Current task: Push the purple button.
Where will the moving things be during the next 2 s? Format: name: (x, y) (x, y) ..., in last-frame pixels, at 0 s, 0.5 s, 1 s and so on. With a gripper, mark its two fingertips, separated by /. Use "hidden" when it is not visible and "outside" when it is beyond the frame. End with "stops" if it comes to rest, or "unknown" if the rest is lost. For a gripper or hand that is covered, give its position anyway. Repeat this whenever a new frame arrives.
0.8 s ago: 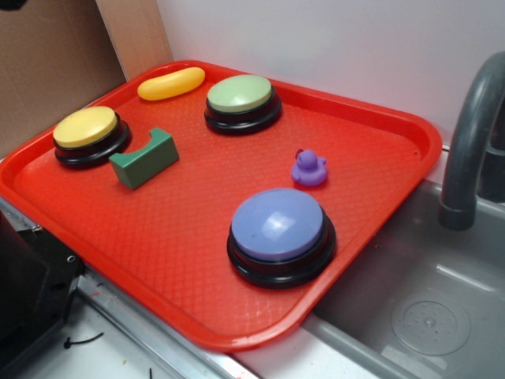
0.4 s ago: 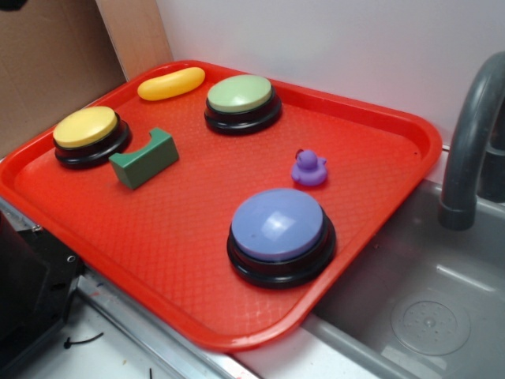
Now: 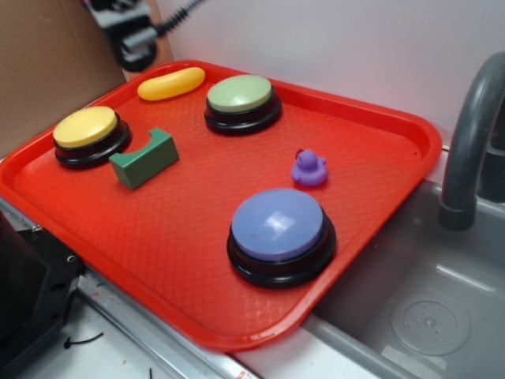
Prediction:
robot's right gripper: (119, 11)/(142, 54) (228, 86)/(225, 142) (283, 167)/(273, 217) (323, 196)/(307, 249) (292, 164)/(274, 218)

